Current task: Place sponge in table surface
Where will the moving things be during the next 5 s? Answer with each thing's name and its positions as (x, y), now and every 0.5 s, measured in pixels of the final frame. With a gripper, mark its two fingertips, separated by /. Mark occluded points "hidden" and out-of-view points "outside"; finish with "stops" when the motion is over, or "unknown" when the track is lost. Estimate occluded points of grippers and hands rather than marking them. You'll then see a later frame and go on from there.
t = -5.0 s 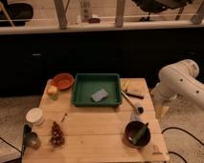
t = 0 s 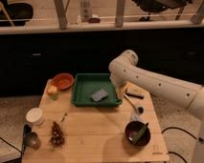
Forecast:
robot's right gripper: (121, 99)/(113, 80) (118, 96)/(109, 78) (116, 94)/(107, 77) (115, 94)/(106, 77) (114, 93)/(105, 76) (113, 93)/(104, 77) (112, 93)/(103, 78) (110, 94)/(102, 79) (109, 96)/(101, 81) (108, 98)/(101, 83) (108, 100)/(101, 85)

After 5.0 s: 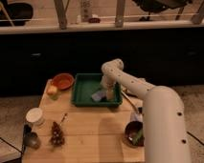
robot's right gripper: (108, 100)/(101, 85) (108, 101)/(102, 87) (108, 102)/(102, 87) (109, 102)/(102, 88) (109, 103)/(102, 88) (109, 103)/(103, 89) stops

